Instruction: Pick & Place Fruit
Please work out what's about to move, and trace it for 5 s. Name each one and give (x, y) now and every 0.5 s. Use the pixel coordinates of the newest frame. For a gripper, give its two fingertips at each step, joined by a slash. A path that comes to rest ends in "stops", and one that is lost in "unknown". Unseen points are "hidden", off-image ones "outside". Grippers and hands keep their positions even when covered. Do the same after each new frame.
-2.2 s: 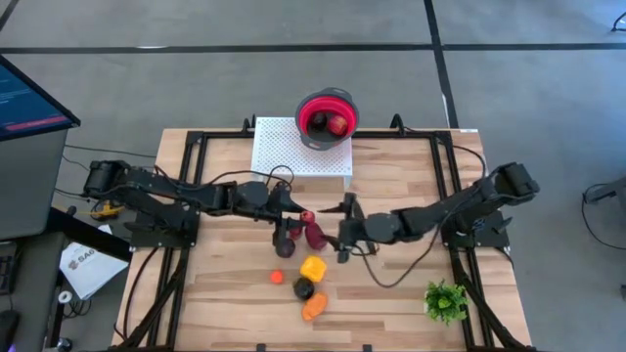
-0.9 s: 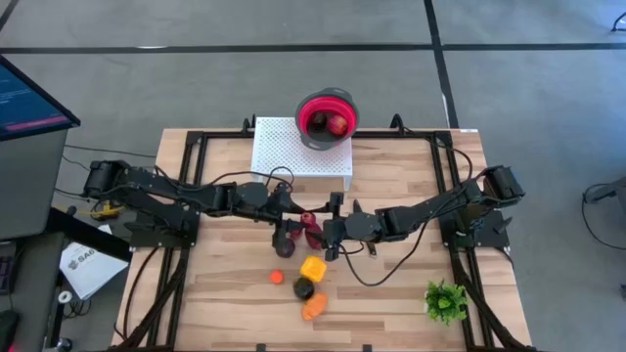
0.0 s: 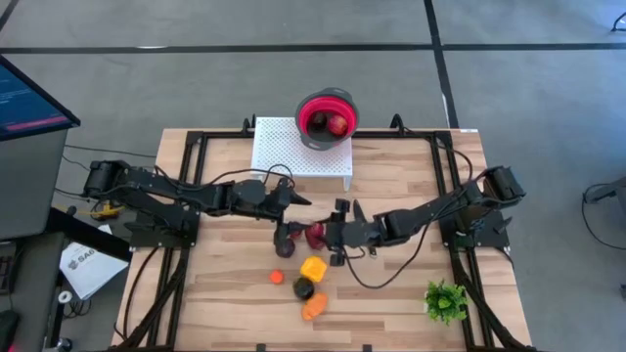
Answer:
small red fruit: (317, 230) (330, 249) (322, 145) hidden hidden hidden hidden (326, 113) stops
robot's left gripper: (312, 204)/(312, 226) (303, 204)/(305, 224) (297, 207)/(300, 225) stops
robot's right gripper: (315, 236)/(316, 225) (328, 254)/(326, 241) (317, 148)/(322, 138) (319, 109)/(327, 102) (324, 110)/(332, 103) (322, 113)/(333, 104) (320, 111)/(331, 99) (324, 180)/(327, 168) (330, 236)/(328, 228) (325, 239)/(307, 231) (323, 233)/(303, 227)

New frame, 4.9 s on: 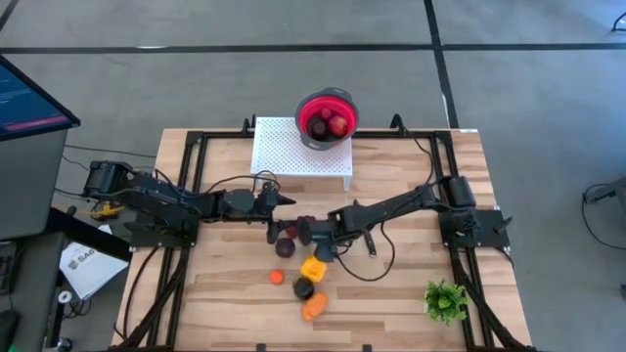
dark red bell pepper: (309, 228) (307, 229) (307, 228) (307, 224) (308, 218) (308, 212) (307, 211) (305, 213) (307, 216) stops
robot's left gripper: (297, 204)/(300, 222) (284, 196)/(289, 214) (275, 197)/(280, 214) (276, 196)/(281, 213) (277, 198)/(281, 215) (290, 203)/(291, 225) (308, 208)/(309, 230) (308, 208)/(309, 226) (309, 210)/(309, 226) stops
robot's right gripper: (324, 233)/(303, 227) (317, 231)/(301, 220) (314, 239)/(300, 226) (314, 237)/(304, 225) (316, 237)/(312, 224) (320, 216)/(322, 201) (307, 220)/(310, 204) (307, 221)/(310, 205) (305, 224)/(309, 205) (318, 230)/(320, 207) (314, 231)/(311, 208)

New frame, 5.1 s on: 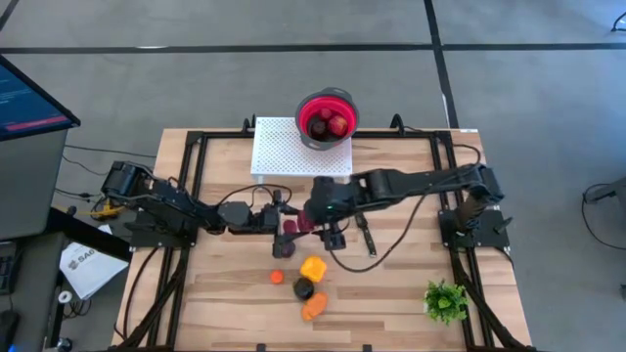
dark red bell pepper: (308, 220) (308, 221) (323, 209) hidden hidden hidden hidden hidden hidden hidden hidden
robot's right gripper: (312, 233)/(309, 210) (307, 232)/(304, 213) (331, 227)/(330, 211) (318, 162)/(323, 147) (313, 115)/(320, 104) (309, 128)/(316, 119) (307, 130)/(315, 119) (309, 127)/(317, 115) (310, 120)/(319, 109) stops

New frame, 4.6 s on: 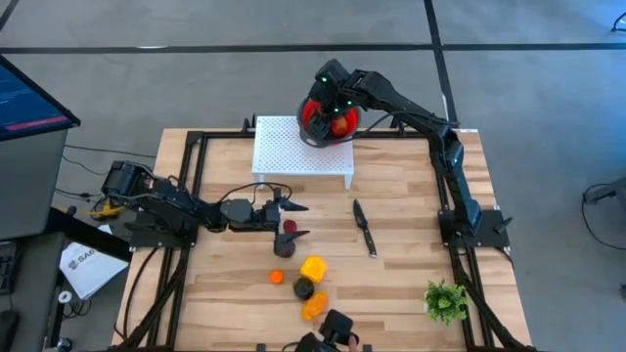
robot's left gripper: (310, 210)/(310, 231) (310, 210)/(310, 231) (310, 210)/(310, 231) (310, 210)/(310, 231) (310, 210)/(310, 231) (309, 217)/(310, 237) (303, 221)/(304, 241) stops
robot's right gripper: (312, 123)/(320, 111) (312, 125)/(320, 113) (313, 126)/(321, 114) (313, 128)/(321, 115) (309, 126)/(319, 110) (316, 146)/(321, 126) (324, 218)/(322, 197) (328, 254)/(328, 235) (325, 281)/(311, 261) (320, 280)/(304, 261) (333, 272)/(320, 250)

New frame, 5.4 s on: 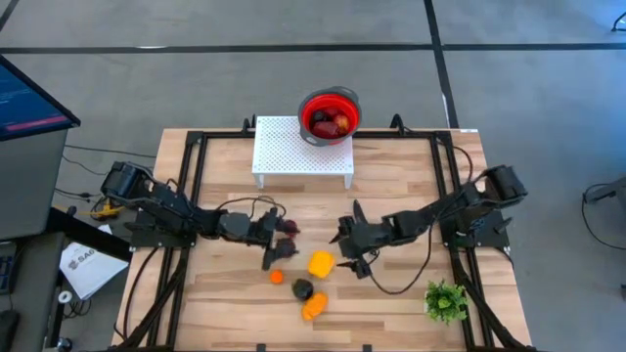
yellow bell pepper: (321, 264) (315, 264) (305, 265) (299, 264) (300, 264) (307, 259) (315, 247) (319, 245) (317, 247) (315, 250) (315, 253)
robot's left gripper: (301, 234)/(300, 252) (300, 247)/(298, 266) (300, 243)/(299, 262) (296, 247)/(295, 265) (284, 258)/(284, 272) (297, 254)/(297, 261) (301, 229)/(303, 237) stops
robot's right gripper: (335, 263)/(330, 243) (324, 272)/(315, 251) (316, 278)/(305, 258) (310, 268)/(301, 253) (309, 266)/(302, 252) (313, 269)/(306, 255) (324, 244)/(326, 229) (323, 254)/(325, 239) (322, 258)/(321, 235) (319, 263)/(309, 241) (316, 266)/(309, 248)

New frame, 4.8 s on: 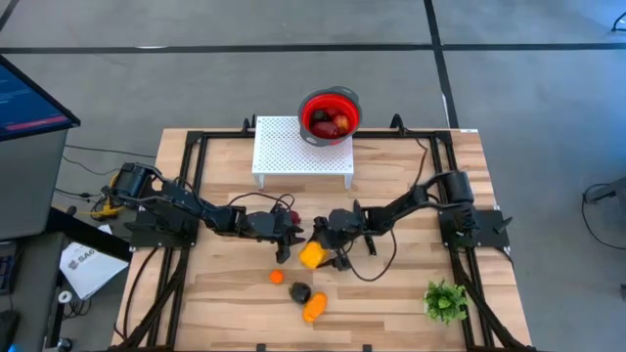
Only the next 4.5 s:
yellow bell pepper: (313, 254) (317, 252) (322, 234) (318, 231) (316, 229) (316, 229) (316, 229) (316, 229) (316, 233) (316, 238)
robot's left gripper: (304, 232)/(305, 239) (302, 238)/(303, 246) (314, 236)/(311, 252) (315, 217)/(314, 242) (315, 220)/(314, 236) (314, 218)/(315, 234) (314, 218)/(314, 235) (315, 220)/(314, 236) (314, 217)/(315, 234) (314, 226)/(309, 246)
robot's right gripper: (316, 267)/(307, 246) (317, 263)/(314, 245) (318, 246)/(323, 228) (311, 241)/(316, 222) (312, 240)/(317, 222) (314, 242)/(319, 223) (313, 243)/(317, 224) (315, 254)/(317, 231) (331, 253)/(338, 232) (333, 251)/(339, 225)

